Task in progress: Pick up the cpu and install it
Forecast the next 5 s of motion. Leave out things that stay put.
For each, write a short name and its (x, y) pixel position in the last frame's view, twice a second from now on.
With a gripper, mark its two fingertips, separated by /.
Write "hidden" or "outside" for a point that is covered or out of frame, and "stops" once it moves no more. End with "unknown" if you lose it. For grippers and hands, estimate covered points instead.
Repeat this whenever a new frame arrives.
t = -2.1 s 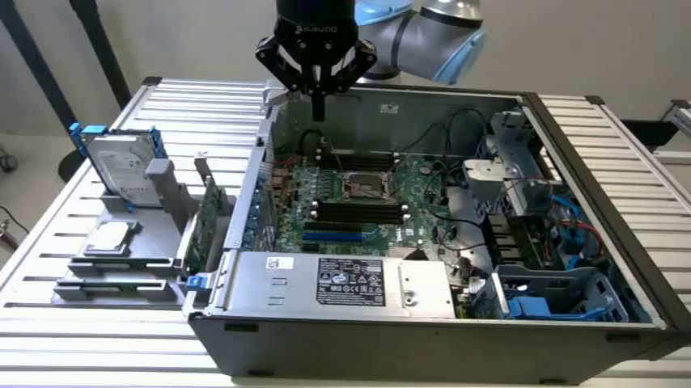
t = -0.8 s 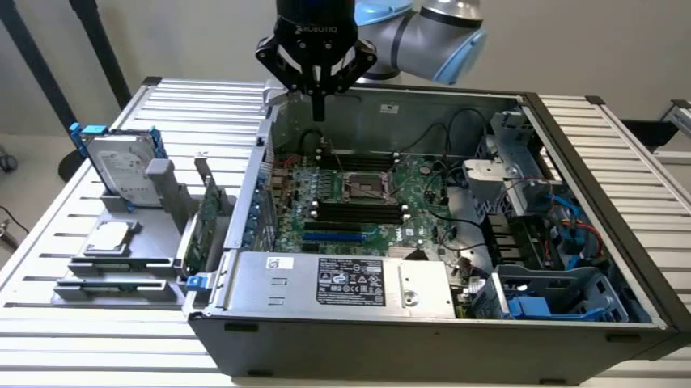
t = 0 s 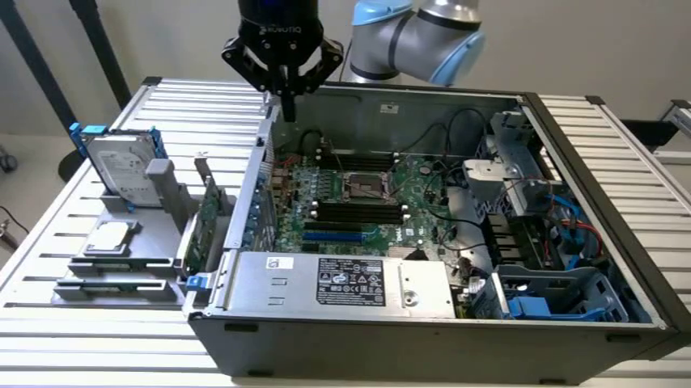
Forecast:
gripper: (292, 118)/(292, 118) (274, 120)/(274, 120) (256, 124)/(256, 124) (239, 127)/(238, 127) (221, 131)/(221, 131) (204, 134)/(204, 134) (188, 138)/(187, 138) (171, 141)/(171, 141) (155, 144)/(154, 144) (139, 148)/(138, 148) (122, 151)/(122, 151)

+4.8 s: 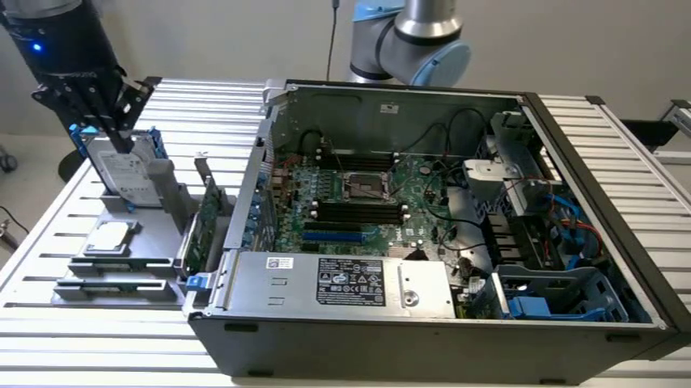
gripper: (129, 149)/(128, 149) (113, 152)/(112, 152) (97, 155)/(96, 155) (85, 156)/(84, 156) (85, 156)/(84, 156) (84, 156)/(84, 156) (84, 158)/(83, 158) (83, 162)/(81, 162) (92, 169)/(75, 169) (103, 175)/(70, 174) (109, 180)/(72, 180)

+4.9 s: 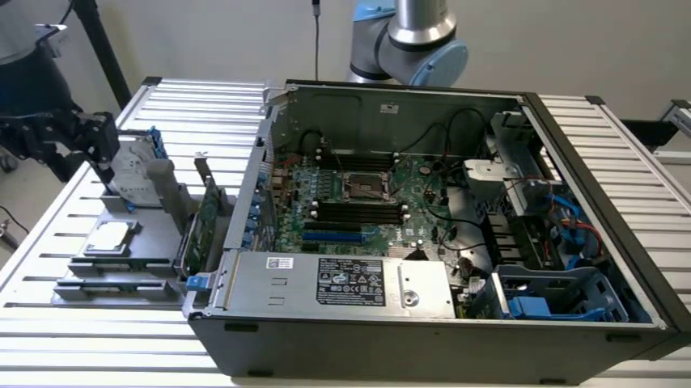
gripper: (108, 179)/(71, 178) (111, 185)/(74, 184) (114, 191)/(74, 190) (116, 197)/(75, 196) (118, 204)/(76, 203) (119, 211)/(78, 209) (120, 218)/(80, 216) (122, 223)/(82, 221) (122, 226)/(83, 225) (123, 230)/(84, 228) (125, 234)/(87, 232)

